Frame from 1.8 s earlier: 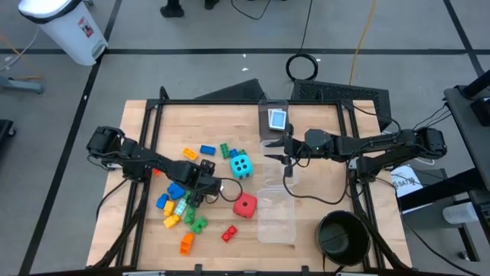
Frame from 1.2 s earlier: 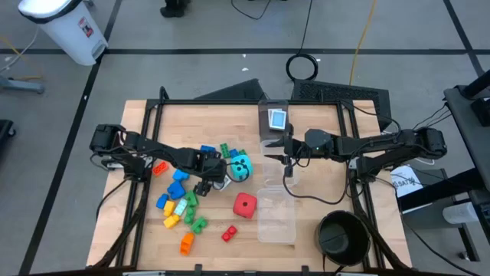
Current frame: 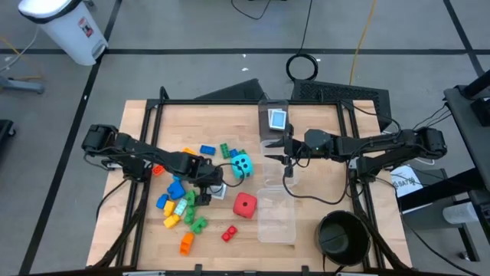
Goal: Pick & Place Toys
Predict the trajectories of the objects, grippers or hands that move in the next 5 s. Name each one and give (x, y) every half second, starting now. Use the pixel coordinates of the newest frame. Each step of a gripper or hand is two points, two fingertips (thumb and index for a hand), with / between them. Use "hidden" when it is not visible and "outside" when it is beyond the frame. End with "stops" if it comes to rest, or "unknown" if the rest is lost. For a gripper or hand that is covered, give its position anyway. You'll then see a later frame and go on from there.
playing card: (217, 189) hidden hidden hidden hidden hidden hidden (253, 141) (270, 113) (277, 114) (277, 119)
robot's left gripper: (213, 178)/(212, 197) (215, 180)/(213, 198) (215, 181)/(214, 196) (212, 186)/(212, 189) (230, 177)/(230, 180) (237, 172)/(237, 176) (238, 172)/(238, 175) (229, 162)/(230, 178) (225, 156)/(229, 173) stops
robot's right gripper: (265, 154)/(265, 147) (265, 154)/(265, 148) (265, 155)/(265, 148) (265, 155)/(265, 148) (252, 163)/(252, 155) (239, 179)/(238, 167) (236, 173)/(236, 171) (247, 163)/(247, 161) (277, 117)/(278, 116) (282, 114)/(283, 111) (277, 121)/(280, 115)

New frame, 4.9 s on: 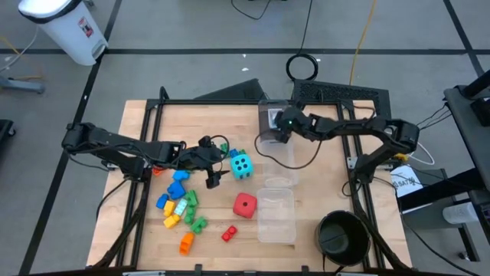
light blue block: (181, 175) (181, 175) (181, 175) (181, 175) (181, 175) (181, 175) (181, 175) (181, 176) (191, 176) hidden (191, 175)
robot's left gripper: (227, 153)/(231, 170) (227, 152)/(231, 170) (226, 153)/(231, 170) (181, 161)/(193, 172) (167, 163)/(178, 168) (171, 164)/(171, 165) (159, 165)/(159, 165) (170, 169)/(171, 169) (193, 156)/(194, 156) (168, 197)/(168, 198) (163, 210)/(163, 210)
robot's right gripper: (278, 119)/(281, 114) (279, 119)/(284, 112) (278, 128)/(283, 119) (274, 141)/(278, 132) (273, 140)/(276, 131) (272, 139)/(276, 130) stops

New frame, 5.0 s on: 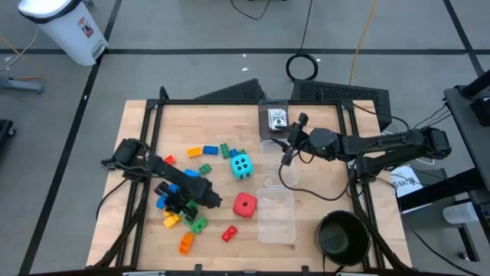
light blue block: (191, 175) (191, 175) (192, 173) (193, 166) (194, 159) stops
large blue block: (176, 190) (176, 190) hidden hidden hidden (190, 174) stops
small rounded blue block: (162, 201) (162, 201) (163, 189) (164, 184) stops
square green brick: (204, 169) (204, 169) (204, 169) (211, 164) (217, 159) stops
green arch block: (191, 198) hidden (197, 199) hidden hidden (207, 184) stops
robot's left gripper: (163, 210)/(163, 210) (155, 213)/(155, 213) (161, 207)/(161, 208) (176, 188)/(176, 189) (191, 173)/(191, 174) (208, 152)/(213, 158) (205, 143)/(206, 155) (206, 141)/(206, 151) (214, 142)/(218, 151) (224, 138)/(232, 148) (225, 114)/(238, 125)

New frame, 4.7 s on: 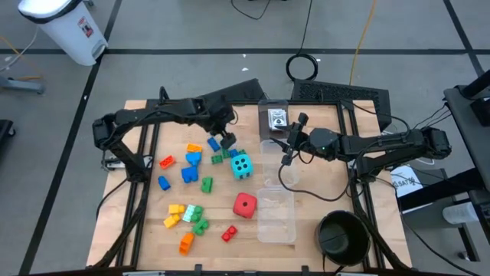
large cyan die: (241, 166) (241, 166) (241, 166) (241, 167) (243, 170) (240, 170) (249, 154) (266, 149) stops
robot's left gripper: (226, 129)/(236, 141) (230, 121)/(240, 133) (235, 149)/(240, 160) (237, 156)/(240, 166) (238, 164)/(239, 168) (237, 162)/(238, 166) (244, 144)/(245, 145) (263, 146)/(263, 147) (270, 153)/(270, 153) (269, 148)/(269, 150) (270, 149)/(271, 152)
robot's right gripper: (271, 136)/(275, 127) (271, 137)/(275, 128) (271, 136)/(275, 128) (271, 136)/(275, 128) (271, 136)/(275, 128) (272, 136)/(275, 127) (282, 134)/(286, 125) stops

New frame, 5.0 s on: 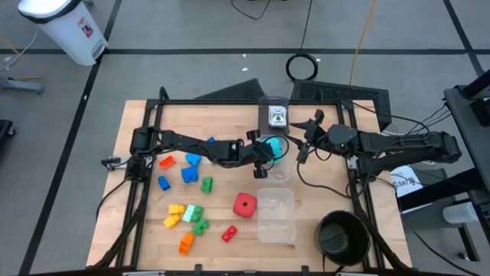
robot's left gripper: (270, 149)/(271, 152) (269, 145)/(271, 155) (265, 134)/(269, 146) (268, 141)/(271, 153) (271, 162)/(271, 167) (269, 165)/(269, 165) (271, 159)/(272, 159) (272, 152)/(272, 153) (271, 157)/(272, 163) (249, 172)/(244, 192) (249, 189)/(242, 204)

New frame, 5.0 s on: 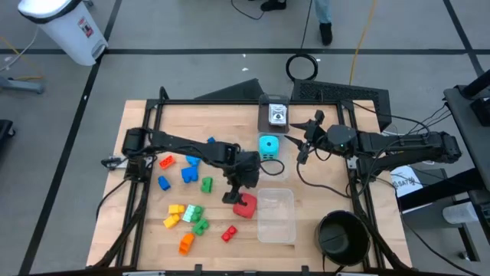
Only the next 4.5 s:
large red die: (245, 205) (244, 207) (245, 210) (245, 212) (245, 212) (245, 211) (244, 208) (244, 202) (251, 186) (228, 183)
hand on the left: outside outside outside outside (474, 112)/(459, 127) (472, 101)/(454, 116) (446, 64)/(433, 58) outside outside outside
robot's left gripper: (249, 189)/(242, 204) (246, 196)/(240, 210) (246, 200)/(243, 208) (247, 201)/(245, 207) (247, 202)/(245, 207) (247, 202)/(245, 206) (244, 197)/(243, 199) (244, 193)/(243, 194) (248, 171)/(248, 172) (259, 154)/(259, 154)

